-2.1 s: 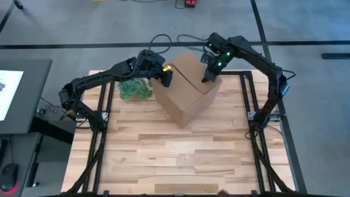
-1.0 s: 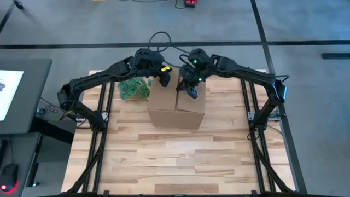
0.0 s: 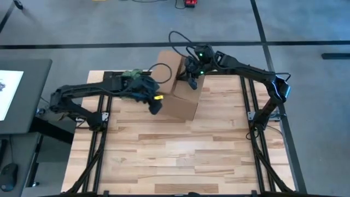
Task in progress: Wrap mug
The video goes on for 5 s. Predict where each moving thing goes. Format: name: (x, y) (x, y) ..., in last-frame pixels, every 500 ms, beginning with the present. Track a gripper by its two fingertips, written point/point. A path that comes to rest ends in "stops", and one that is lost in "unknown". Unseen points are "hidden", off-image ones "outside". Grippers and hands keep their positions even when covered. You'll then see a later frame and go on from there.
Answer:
cardboard box: (179, 86) (184, 83) (185, 83) (186, 82) stops
left gripper: (160, 106)/(161, 103) (167, 105)/(168, 102) (168, 103)/(170, 101) (171, 100)/(172, 97) (174, 96)/(175, 93) (176, 92)/(177, 90) (177, 87)/(178, 85) (179, 99)/(179, 97) (180, 96)/(180, 95) (178, 95)/(178, 93) (175, 92)/(176, 90)
right gripper: (177, 80)/(176, 78) (183, 75)/(183, 73) (180, 74)/(179, 72) (180, 73)/(179, 72) (180, 72)/(179, 71) (180, 72)/(179, 70) (185, 72)/(184, 70) (185, 72)/(184, 70) (185, 71)/(184, 70) (183, 73)/(183, 72) (183, 74)/(183, 72)

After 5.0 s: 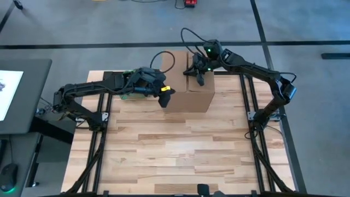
left gripper: (175, 92)/(176, 90) (172, 89)/(172, 87) (151, 86)/(151, 84) (142, 90)/(142, 88) (142, 94)/(142, 93) (140, 98)/(140, 96) (137, 101)/(137, 99) stops
right gripper: (183, 74)/(183, 72) (186, 75)/(185, 73) (186, 75)/(186, 73) (186, 74)/(186, 72) (186, 73)/(185, 72) (185, 74)/(185, 72) (184, 74)/(184, 72) (202, 83)/(202, 82) (225, 95)/(224, 94) (233, 107)/(232, 105) (224, 103)/(224, 102)

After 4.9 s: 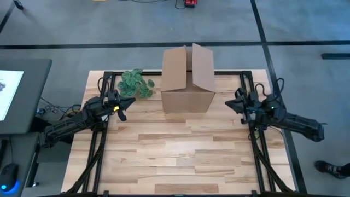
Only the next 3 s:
left gripper: (136, 100)/(136, 98) (137, 108)/(137, 107) (138, 114)/(138, 112) (134, 124)/(134, 122) (132, 131)/(132, 129) stops
right gripper: (225, 103)/(225, 102) (222, 103)/(222, 102) (218, 107)/(218, 105) stops

